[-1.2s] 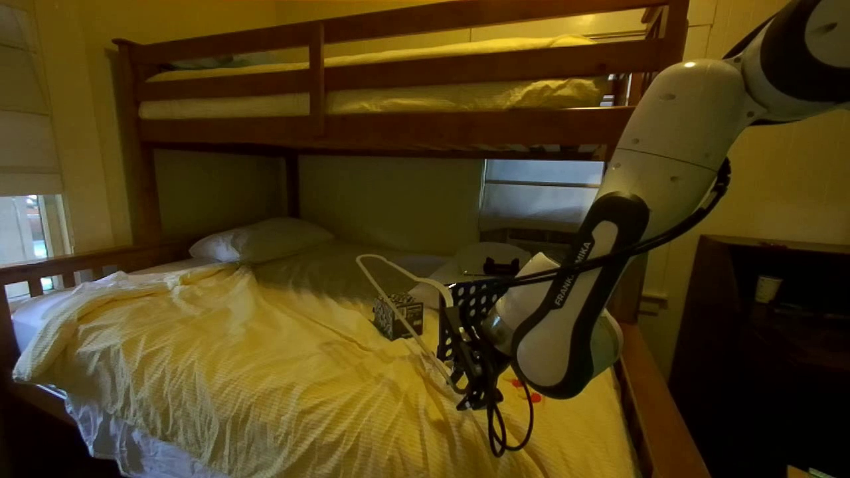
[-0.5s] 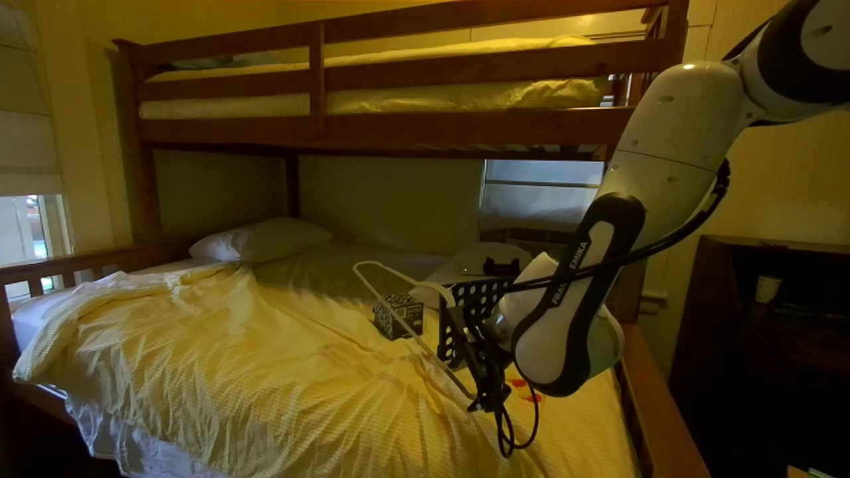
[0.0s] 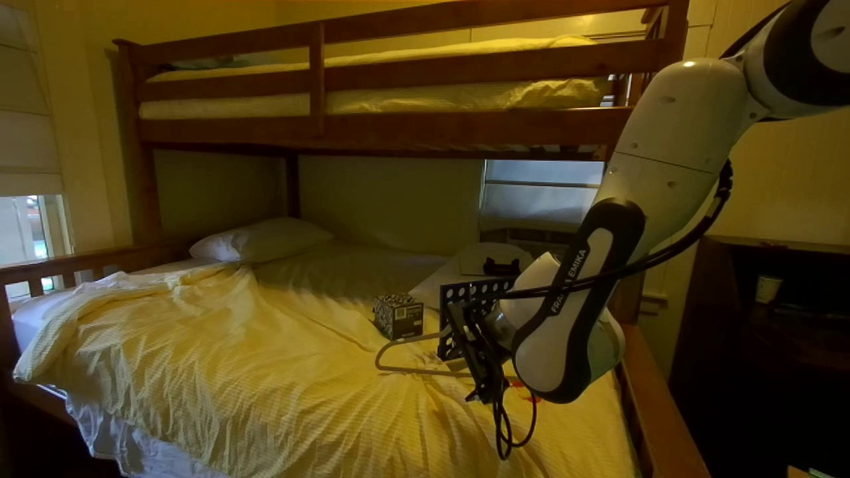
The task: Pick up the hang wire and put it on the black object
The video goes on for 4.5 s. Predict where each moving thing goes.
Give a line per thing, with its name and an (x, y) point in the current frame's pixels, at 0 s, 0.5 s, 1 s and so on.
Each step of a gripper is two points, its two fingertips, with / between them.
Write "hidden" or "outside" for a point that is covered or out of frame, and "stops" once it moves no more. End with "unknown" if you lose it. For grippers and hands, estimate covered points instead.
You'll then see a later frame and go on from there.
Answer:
gripper: (467, 397)/(450, 357) (466, 391)/(448, 351) (475, 376)/(460, 336) (493, 350)/(481, 312) (483, 322)/(475, 282) (484, 322)/(476, 281) (474, 319)/(473, 281) (486, 320)/(490, 290) (493, 330)/(504, 309) (501, 305)/(517, 293)

